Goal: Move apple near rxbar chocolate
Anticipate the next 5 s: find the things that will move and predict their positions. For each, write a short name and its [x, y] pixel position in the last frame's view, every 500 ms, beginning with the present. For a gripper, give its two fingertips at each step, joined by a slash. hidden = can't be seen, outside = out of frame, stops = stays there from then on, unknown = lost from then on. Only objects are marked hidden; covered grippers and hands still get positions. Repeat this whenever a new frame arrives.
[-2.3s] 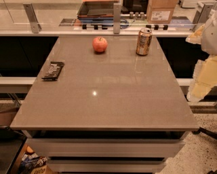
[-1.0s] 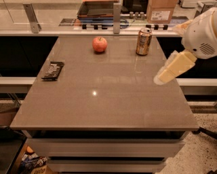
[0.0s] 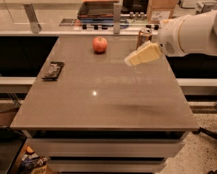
robot gripper with yellow fingers: [126, 62]/[160, 22] [122, 58]/[156, 22] [118, 55]/[151, 22] [111, 51]/[145, 21] [104, 48]/[138, 20] [97, 45]/[131, 20] [94, 46]/[125, 23] [93, 47]/[120, 27] [91, 48]/[117, 29] [90, 48]/[113, 31] [87, 49]/[110, 33]

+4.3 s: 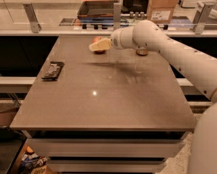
red apple: [100, 45] [100, 45] [100, 45] [99, 45] [97, 45] [96, 45] [95, 45] [95, 45] [94, 44] [93, 43] [90, 44]
robot gripper with yellow fingers: [90, 48]/[114, 31] [88, 49]/[111, 33] [86, 49]/[108, 34] [85, 49]/[104, 36] [87, 48]/[97, 39] [88, 48]/[93, 42] [87, 48]/[92, 42] [87, 48]/[92, 42] [87, 47]/[91, 41] [86, 46]/[90, 40] [82, 47]/[86, 41]

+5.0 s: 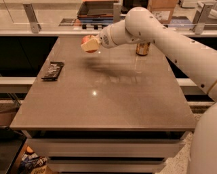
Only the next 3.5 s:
red apple: [90, 44] [81, 50] [74, 57] [69, 65] [66, 72] stops
robot gripper with yellow fingers: [82, 47]/[86, 41] [73, 55]/[78, 47] [67, 64]/[71, 55] [62, 73]/[66, 63] [59, 80]/[63, 70] stops

